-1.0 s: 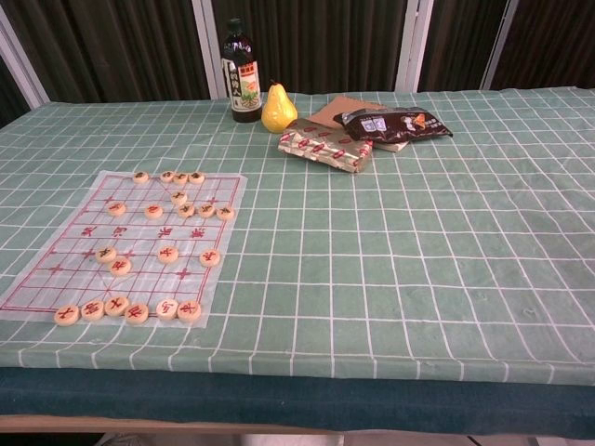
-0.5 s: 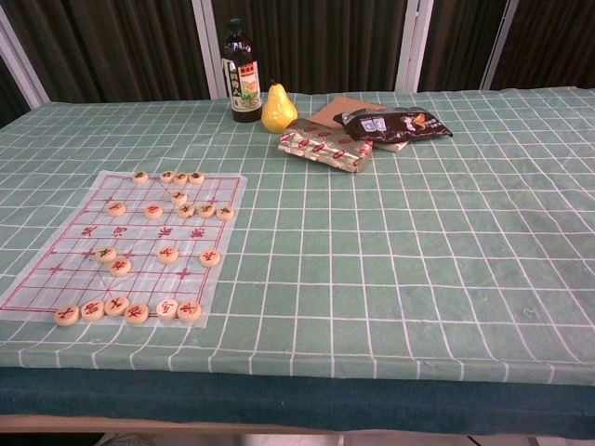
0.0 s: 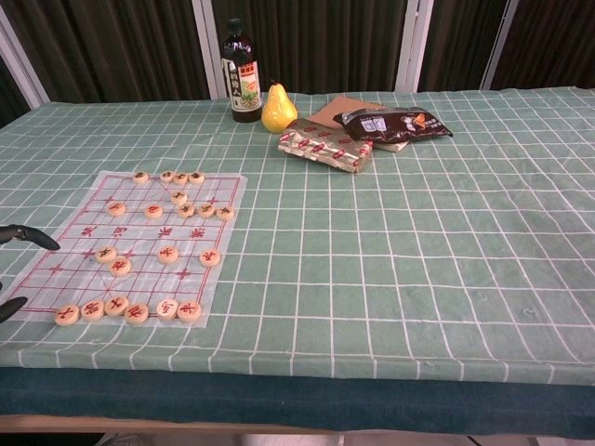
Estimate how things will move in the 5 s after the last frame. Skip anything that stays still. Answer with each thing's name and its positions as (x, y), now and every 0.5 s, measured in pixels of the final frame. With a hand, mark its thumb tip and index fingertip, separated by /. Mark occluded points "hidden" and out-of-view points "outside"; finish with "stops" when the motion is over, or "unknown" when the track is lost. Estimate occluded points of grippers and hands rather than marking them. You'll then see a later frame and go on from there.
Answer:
round wooden xiangqi piece with red character: (67, 315) (67, 315) (67, 315) (67, 315) (66, 316) (71, 314) (66, 288) (86, 275) (102, 279) (107, 283) (113, 291)
black and silver robot hand: (26, 299)/(59, 248) (55, 319)/(89, 271) (57, 332)/(87, 292) (57, 333)/(79, 302) (62, 330)/(79, 306) (69, 327)/(83, 304) (63, 301)/(78, 279) (85, 287)/(98, 267) (99, 291)/(112, 271) (103, 292)/(118, 269) (83, 269)/(101, 232)

